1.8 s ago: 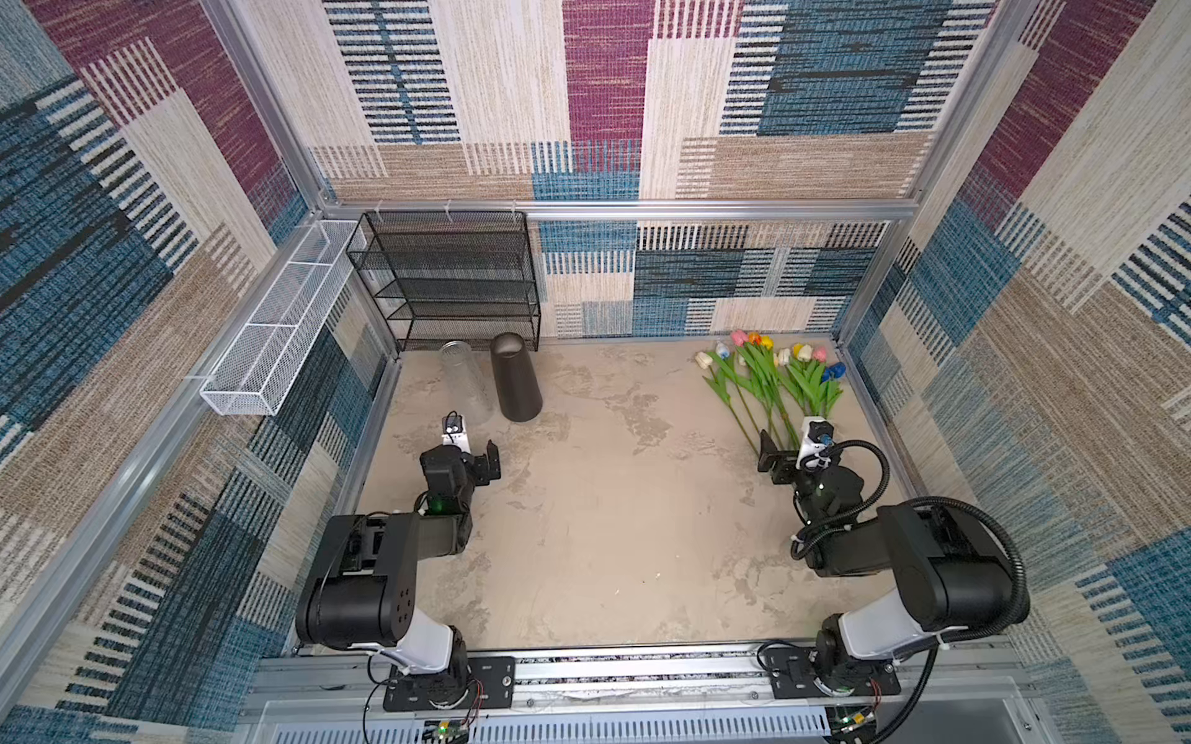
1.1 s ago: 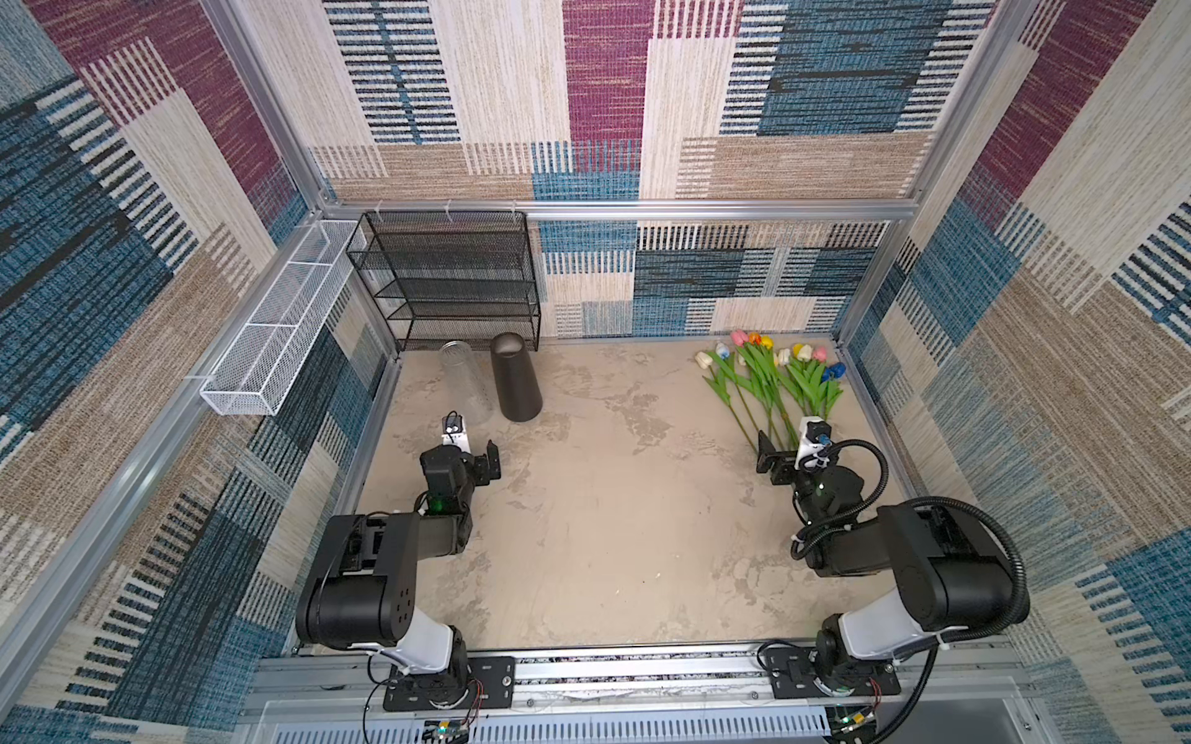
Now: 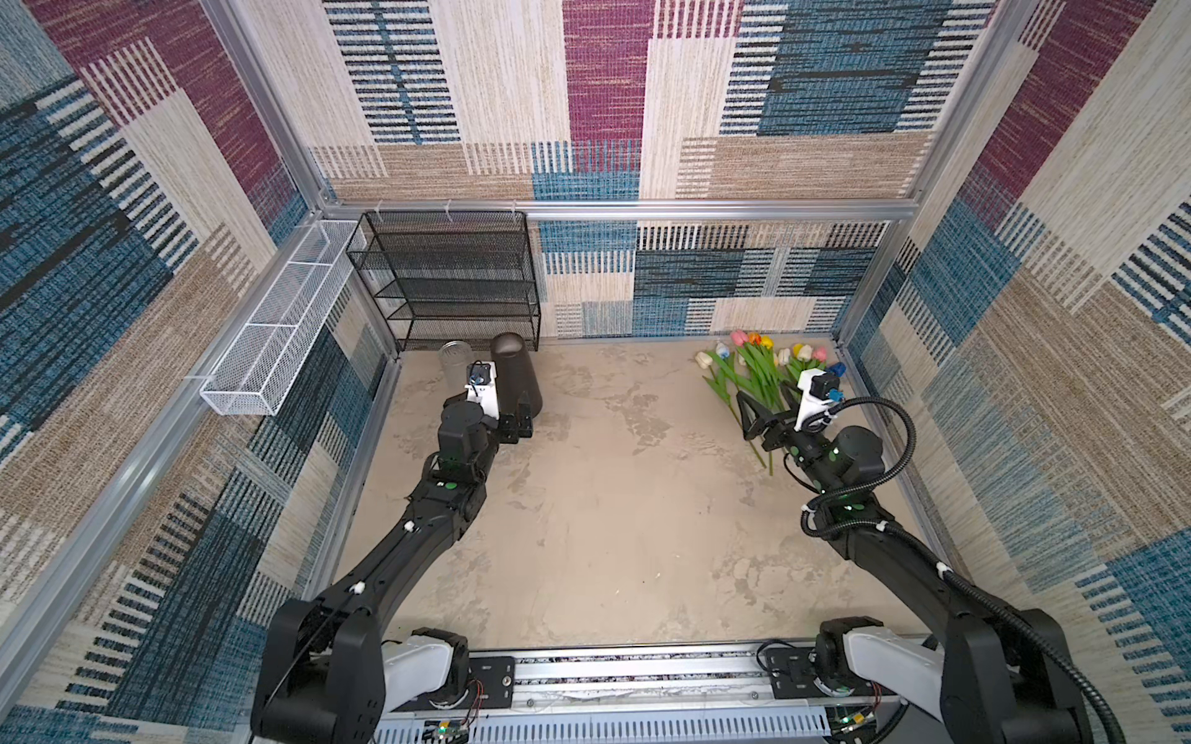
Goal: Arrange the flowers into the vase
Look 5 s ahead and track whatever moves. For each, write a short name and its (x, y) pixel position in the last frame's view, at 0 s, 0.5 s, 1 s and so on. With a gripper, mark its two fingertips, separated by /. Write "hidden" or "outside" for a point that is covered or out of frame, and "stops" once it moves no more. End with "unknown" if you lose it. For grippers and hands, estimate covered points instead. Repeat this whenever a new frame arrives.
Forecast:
dark tapered vase: (515, 378) (516, 378) (517, 378) (529, 383) (558, 398) (586, 412) (633, 441) (654, 456) stops
robot's left gripper: (475, 391)/(526, 394) (495, 368)/(541, 370) (490, 359)/(535, 360) (492, 352)/(530, 352) (498, 352)/(535, 354) (562, 380)/(596, 395) (653, 417)/(676, 449) (653, 422)/(675, 458) (635, 395)/(665, 439) (576, 455)/(611, 499) (572, 484)/(605, 524)
robot's right gripper: (740, 394)/(780, 384) (726, 402)/(763, 389) (727, 404)/(763, 389) (730, 403)/(767, 386) (733, 400)/(771, 385) (729, 395)/(766, 385) (734, 375)/(772, 369) (733, 353)/(770, 353) (734, 355)/(768, 358) (731, 400)/(749, 401) (730, 408)/(743, 408)

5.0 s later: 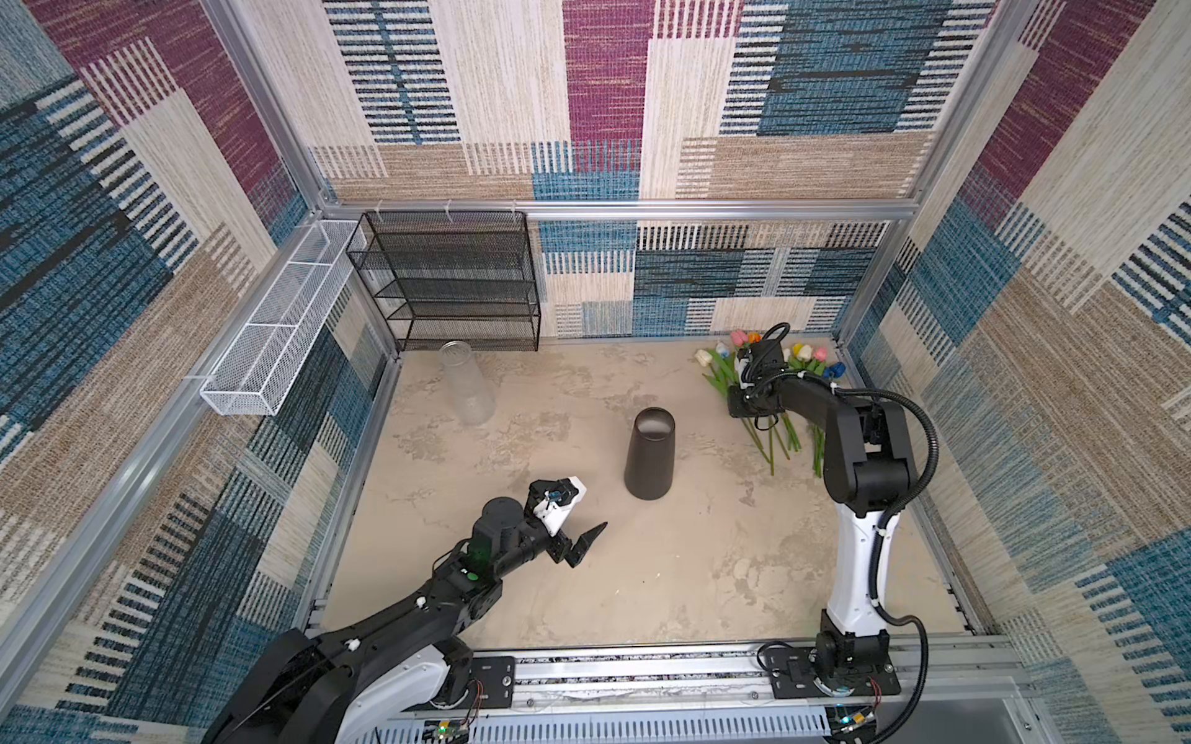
cream tulip: (726, 398) (727, 402) (726, 407) (722, 415) (717, 422) (711, 422) (712, 420) (703, 352) (679, 310) (667, 340) (656, 376)
robot's left gripper: (572, 484)/(605, 524) (592, 480)/(621, 522) (599, 466)/(628, 509) stops
robot's right gripper: (730, 408)/(743, 408) (727, 410)/(730, 410) (727, 415)/(732, 415) (724, 414)/(731, 414) (710, 427)/(717, 427) (702, 424)/(711, 424) (707, 420)/(708, 420) (700, 350)/(702, 350) (665, 318)/(666, 317) (663, 359)/(664, 358) (655, 398)/(656, 397)

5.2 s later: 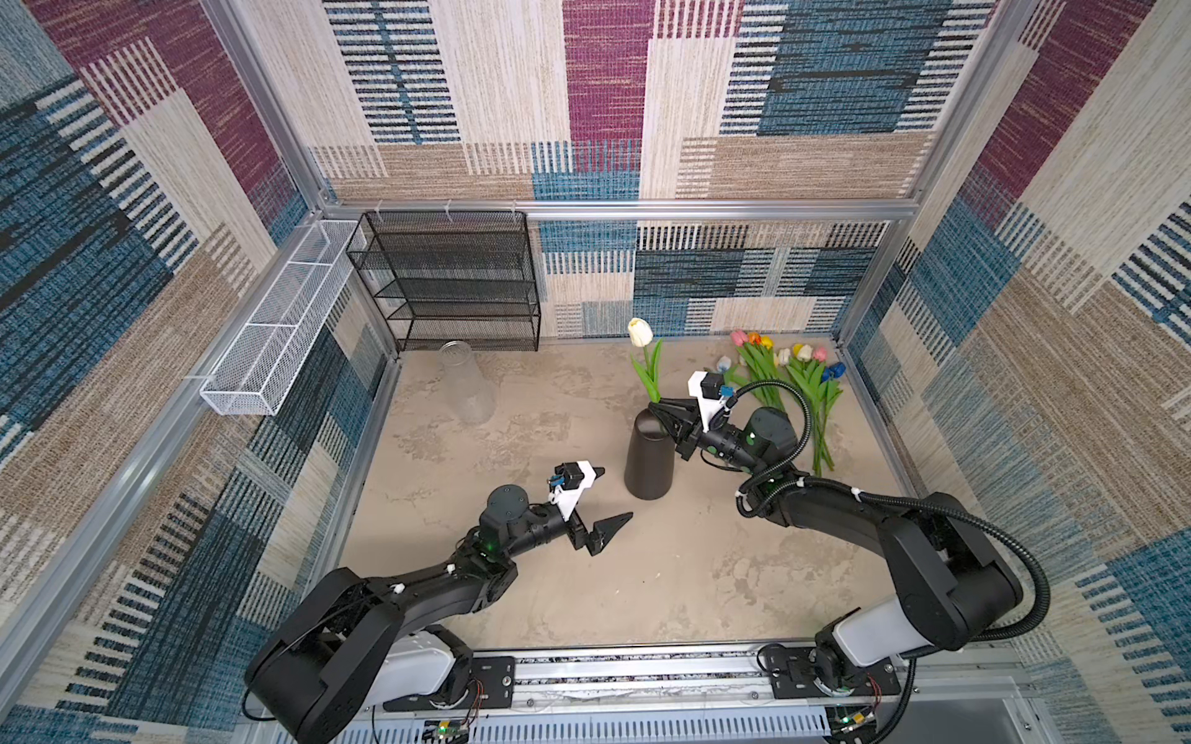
cream tulip: (649, 387) (649, 413) stops
white tulip: (722, 407) (722, 407) (722, 407) (722, 407) (720, 396) (713, 361) (717, 350) (698, 339) (674, 352) (666, 376) (663, 409)
robot's right gripper: (650, 405)/(653, 401) (663, 394)/(678, 381) (708, 352)/(722, 353) (712, 414)/(725, 415) (720, 401)/(721, 401) (710, 362)/(711, 361) (708, 368)/(709, 367) (687, 354)/(687, 353) (668, 361)/(668, 360) (663, 387)/(666, 383) (667, 382)/(678, 374)

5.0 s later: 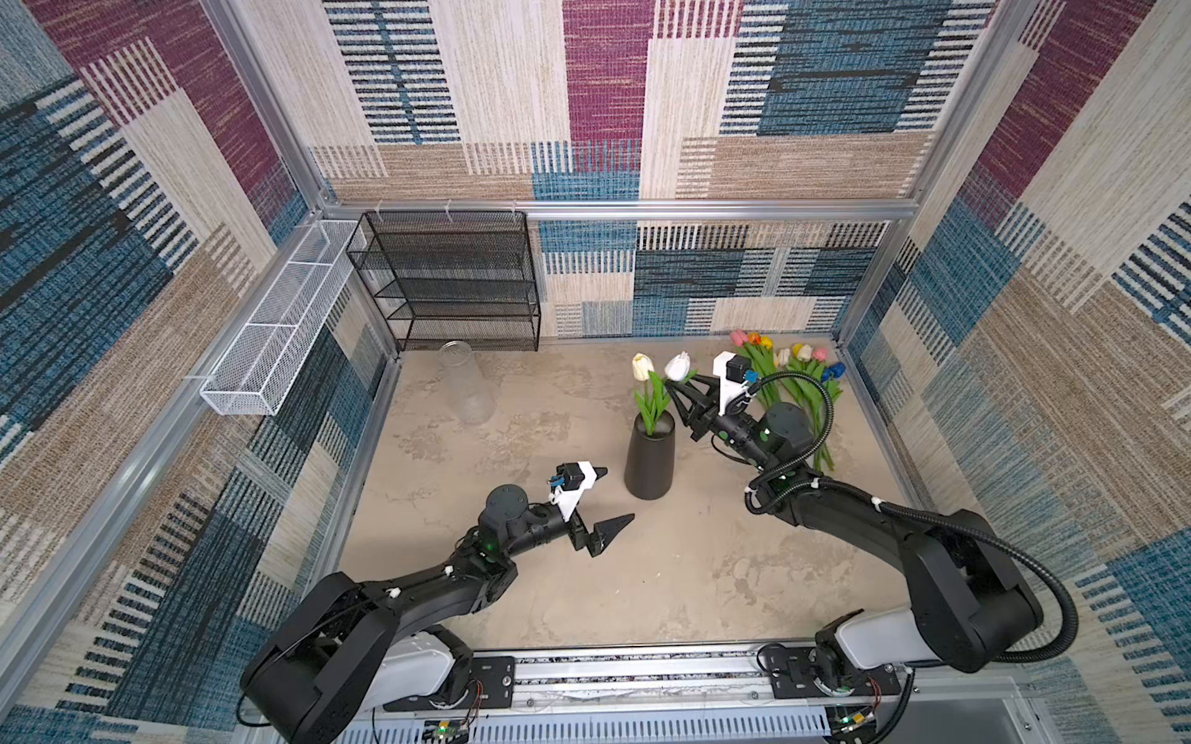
robot's right gripper: (667, 382)/(678, 374) (744, 351)/(775, 343) (816, 380)/(831, 385) (815, 412)/(826, 416) (816, 414)/(817, 415) (799, 403)/(800, 403) (787, 410)/(792, 411) (790, 408)/(790, 408) (813, 412)/(824, 416) (835, 429)/(852, 438) (836, 432)/(838, 433)

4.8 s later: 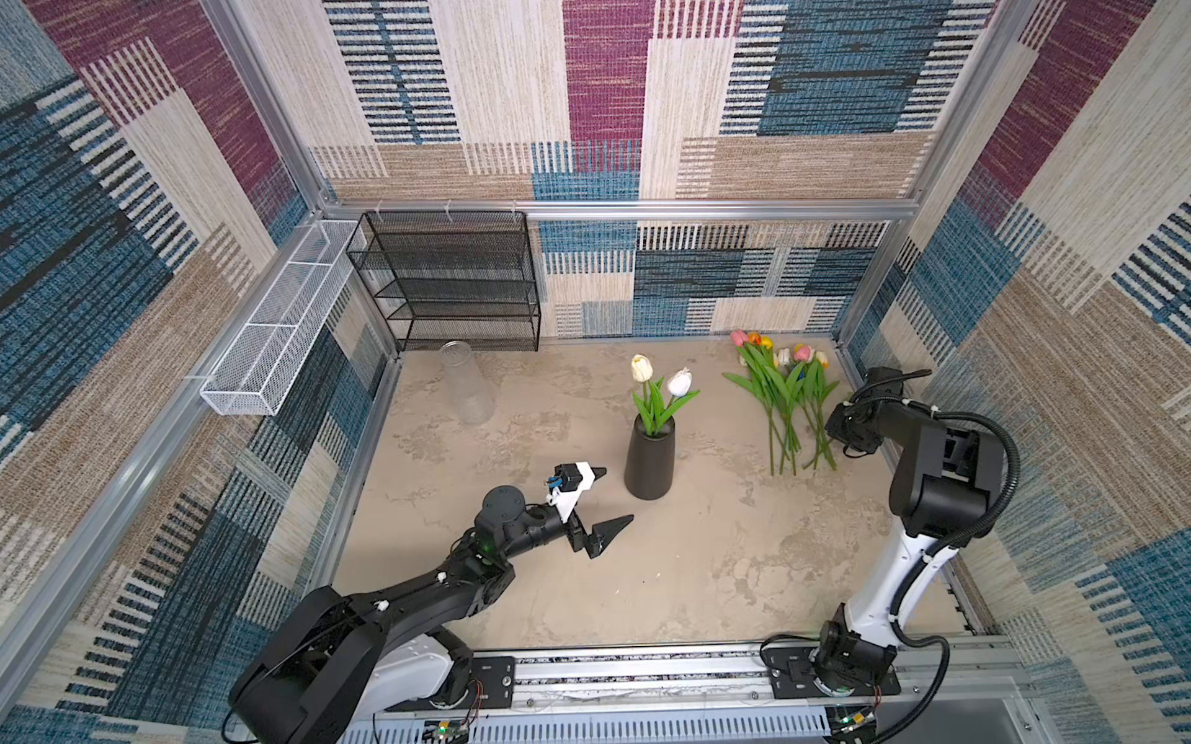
blue tulip: (839, 424) (836, 407) (764, 359) (695, 328) (662, 340) (648, 356) (640, 374) (642, 420) stops
robot's right gripper: (833, 431)/(844, 437) (836, 409)/(837, 410) (768, 326)/(768, 325) (690, 374)/(690, 373) (655, 372)/(655, 371) (649, 377)/(649, 377) (646, 401)/(646, 400) (648, 413)/(654, 406) (674, 394)/(689, 378) (777, 350)/(785, 352) (808, 400)/(813, 401)

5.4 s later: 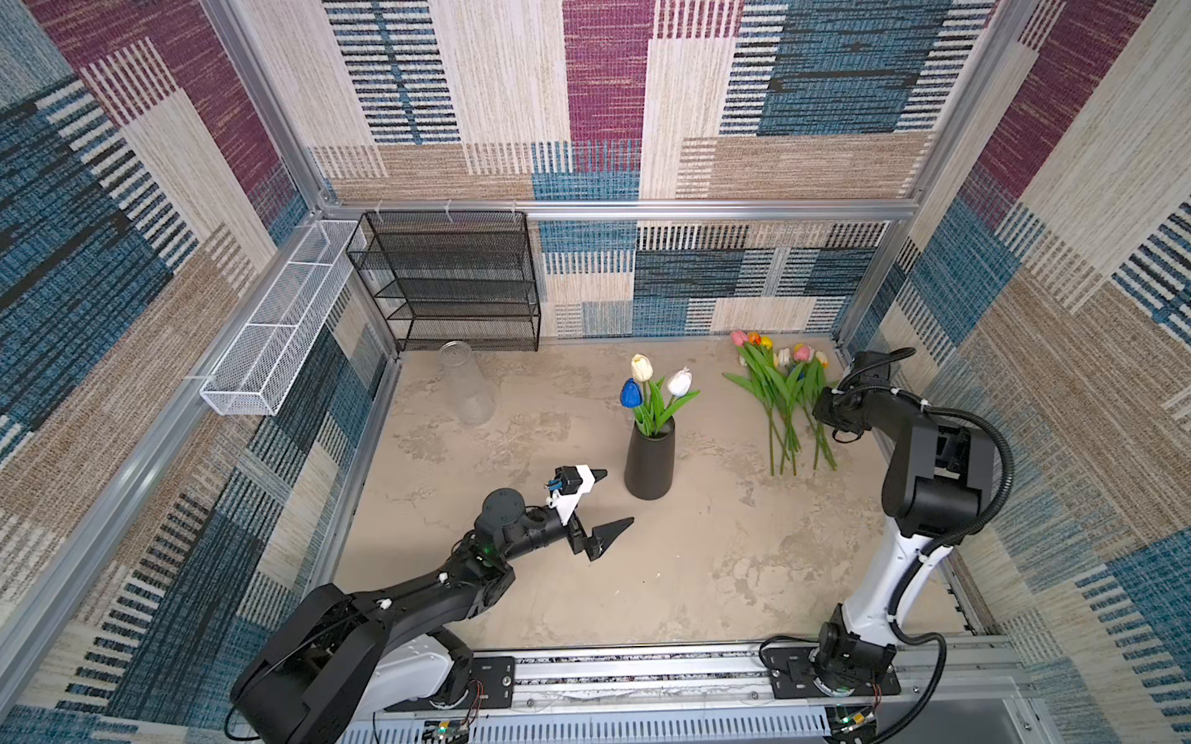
yellow tulip: (811, 398) (821, 400) (825, 389) (809, 342) (766, 299) (741, 339) (733, 424) (729, 429) stops
ivory tulip: (817, 405) (819, 404) (822, 394) (805, 351) (762, 320) (736, 359) (729, 430) (723, 437) stops
robot's right gripper: (821, 413)/(829, 416) (819, 418)/(821, 419) (824, 408)/(825, 408) (822, 378)/(824, 378) (759, 354)/(760, 353) (762, 350)/(763, 349) (736, 446)/(737, 447) (729, 457)/(729, 457) (730, 435)/(736, 436) (724, 448)/(733, 450) (727, 451)/(728, 451)

